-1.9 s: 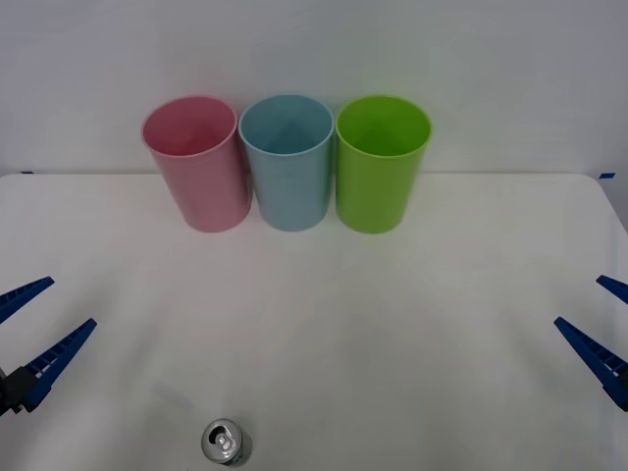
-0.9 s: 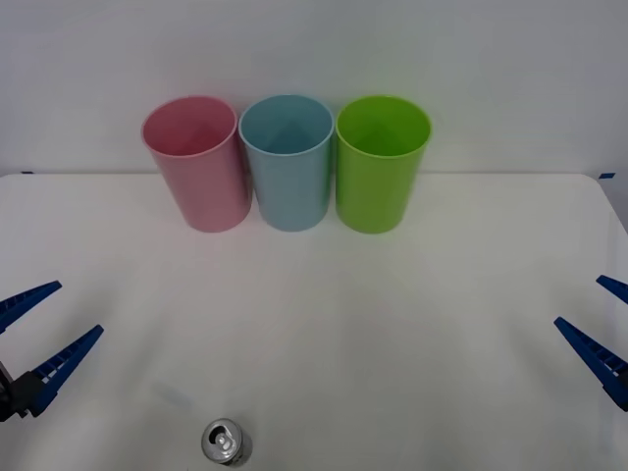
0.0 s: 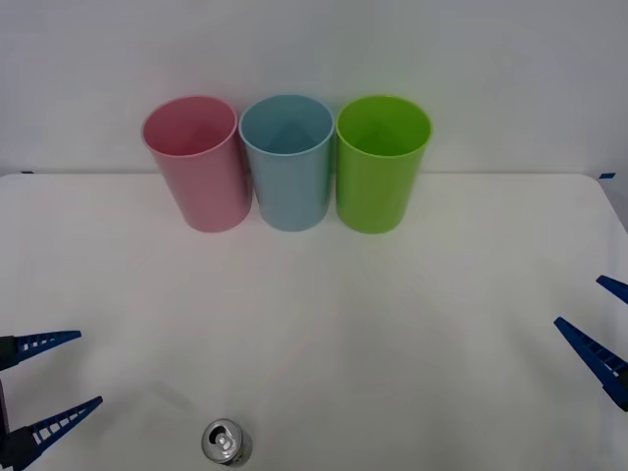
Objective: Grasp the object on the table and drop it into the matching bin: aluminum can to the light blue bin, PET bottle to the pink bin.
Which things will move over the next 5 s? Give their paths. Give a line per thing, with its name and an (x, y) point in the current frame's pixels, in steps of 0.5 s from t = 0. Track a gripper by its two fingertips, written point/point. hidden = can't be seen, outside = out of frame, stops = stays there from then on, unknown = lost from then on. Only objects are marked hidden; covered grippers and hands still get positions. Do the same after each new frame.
robot's left gripper: (97, 397)/(78, 337) (108, 418)/(98, 351) (134, 443)/(131, 375) (165, 460)/(168, 390) outside/(190, 401) outside/(209, 402) outside/(231, 405) outside/(248, 409) outside/(250, 409) (250, 462)/(250, 429) (249, 444)/(248, 438)

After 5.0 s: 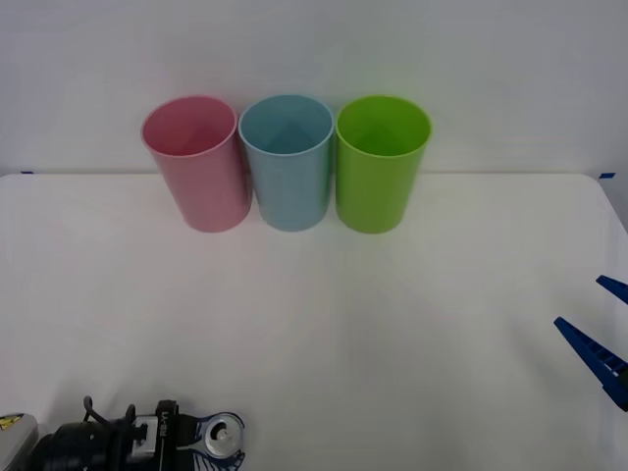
aluminum soda can: (225, 437) (210, 424) (182, 398) (137, 348) (72, 294) (71, 237) (116, 175) (163, 129) (210, 85) (241, 59) (262, 39)
robot's left gripper: (249, 444)/(248, 438) (237, 431)/(236, 425) (209, 398)/(208, 392) (166, 339)/(164, 335) (98, 281)/(95, 278) (94, 225)/(91, 222) (140, 163)/(137, 160) (187, 112)/(183, 109) (229, 75)/(226, 73) (259, 47)/(255, 46) (280, 29)/(276, 27)

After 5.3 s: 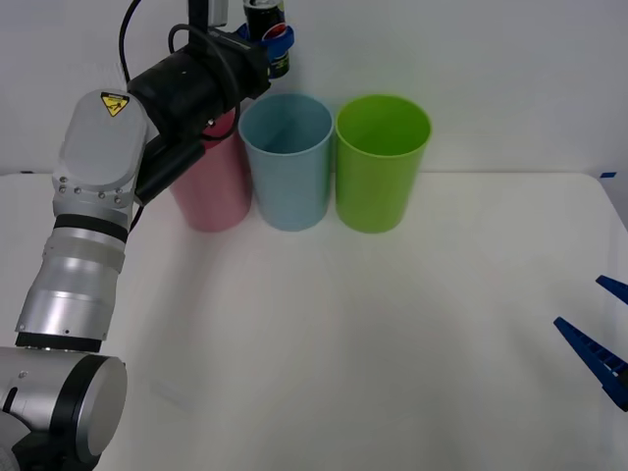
aluminum soda can: (268, 33) (272, 50) hidden hidden hidden hidden hidden hidden hidden hidden hidden
robot's left gripper: (283, 26)/(279, 24) (295, 29)/(268, 19) (307, 36)/(252, 15) (298, 45)/(244, 27) (267, 64)/(217, 48) (224, 102)/(175, 81) (170, 156)/(127, 127) (116, 219)/(75, 182) (63, 302)/(25, 252) (15, 372)/outside (25, 391)/outside

